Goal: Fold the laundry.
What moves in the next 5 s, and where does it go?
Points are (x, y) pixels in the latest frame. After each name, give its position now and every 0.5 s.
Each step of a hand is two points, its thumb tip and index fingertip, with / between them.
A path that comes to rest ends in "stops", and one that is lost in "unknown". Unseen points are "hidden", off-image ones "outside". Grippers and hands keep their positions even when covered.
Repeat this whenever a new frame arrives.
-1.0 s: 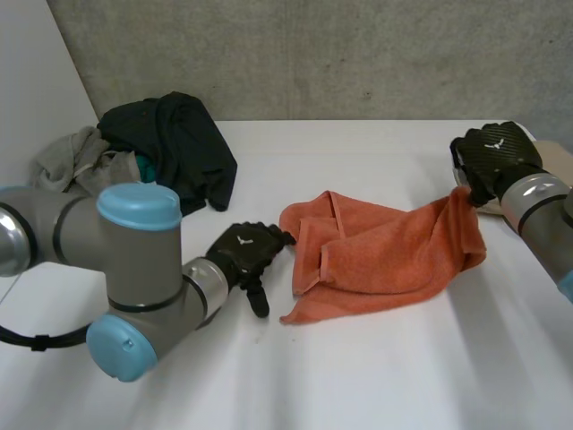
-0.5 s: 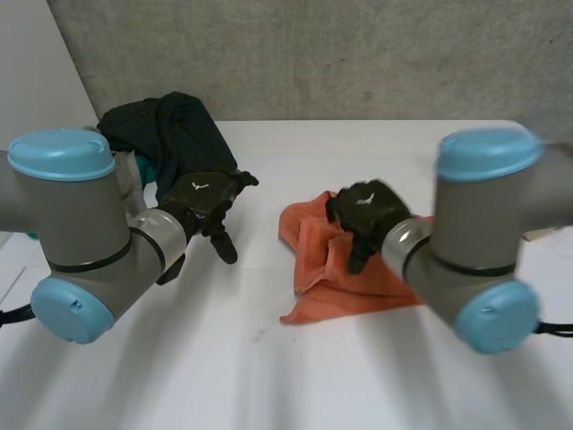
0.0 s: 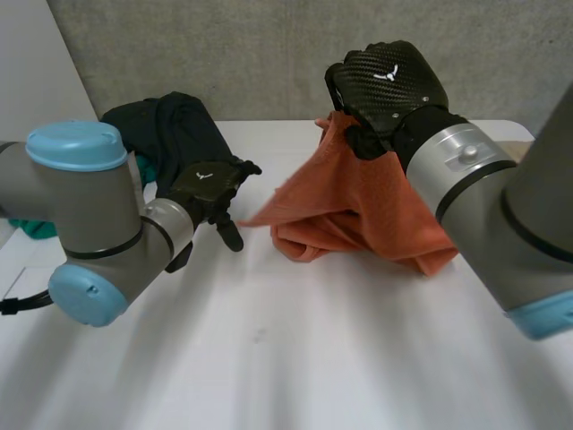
orange towel: (358, 206) (333, 204) (347, 188) (322, 45) (300, 240) (294, 240) (311, 229) (329, 221) (288, 73) (284, 145) (286, 201)
left robot hand: (236, 247)/(260, 171) (263, 238)/(274, 196) (259, 217)/(261, 186) (143, 52)/(137, 32) (179, 288)/(191, 215) (185, 252)/(205, 183) (212, 240)/(237, 172) (220, 167)/(230, 135) (140, 44)/(143, 28) (134, 137)/(134, 120) (120, 185)/(119, 164)
right robot hand: (354, 142)/(338, 108) (329, 109)/(315, 74) (423, 23)/(414, 4) (459, 18)/(455, 2) (430, 290)/(383, 219) (412, 277)/(397, 231) (405, 193)/(393, 169) (432, 119)/(417, 97) (452, 59)/(446, 30) (423, 177)/(421, 140) (428, 241)/(420, 204)

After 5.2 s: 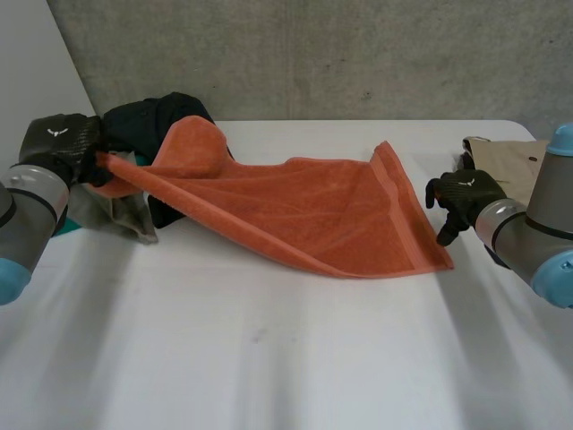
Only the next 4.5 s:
orange towel: (286, 202) (286, 203) (285, 202) (285, 141) (286, 79) (286, 18) (300, 192) (306, 215) (312, 238) (318, 262)
left robot hand: (107, 177)/(105, 154) (109, 179)/(107, 155) (109, 180)/(107, 156) outside outside outside (133, 205)/(137, 185) (141, 213)/(150, 187) (148, 221)/(164, 189) (155, 228)/(177, 191)
right robot hand: (442, 241)/(430, 205) (432, 276)/(412, 238) (426, 262)/(411, 228) outside outside outside (492, 221)/(477, 197) (497, 229)/(479, 198) (503, 236)/(481, 198) (509, 244)/(483, 199)

